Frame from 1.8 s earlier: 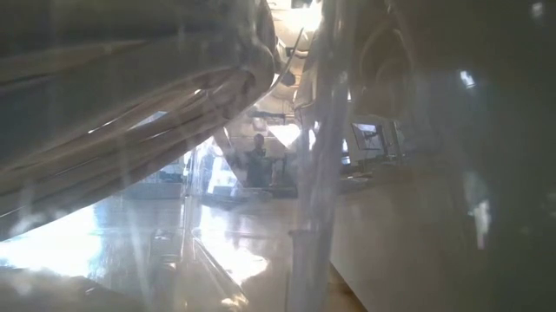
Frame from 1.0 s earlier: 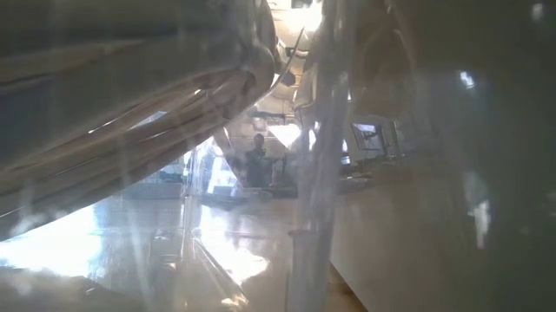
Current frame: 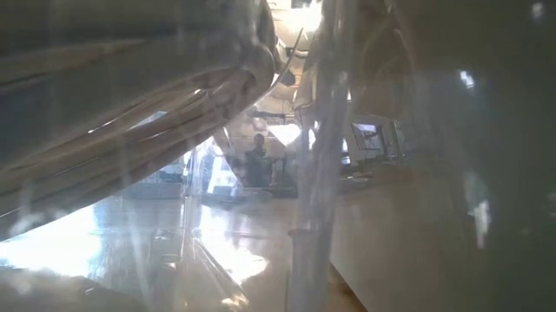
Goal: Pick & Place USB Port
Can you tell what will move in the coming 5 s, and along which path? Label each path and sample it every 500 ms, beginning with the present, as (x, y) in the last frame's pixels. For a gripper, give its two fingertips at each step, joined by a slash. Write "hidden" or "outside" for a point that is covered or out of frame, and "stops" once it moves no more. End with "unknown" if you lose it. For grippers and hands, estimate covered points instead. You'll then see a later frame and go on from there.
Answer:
robot gripper: outside outside outside outside (228, 117)/(334, 121) (232, 154)/(334, 155) (239, 178)/(339, 178) (242, 185)/(342, 185) (243, 182)/(342, 182) outside outside

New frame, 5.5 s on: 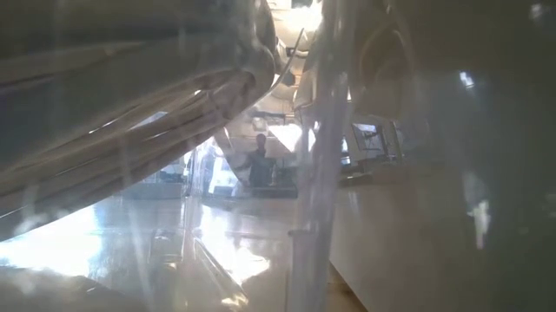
clear plastic container with cables: (161, 156) (161, 156) (161, 156) (161, 156) (161, 156) (179, 156) (210, 155) (241, 154) (253, 154) stops

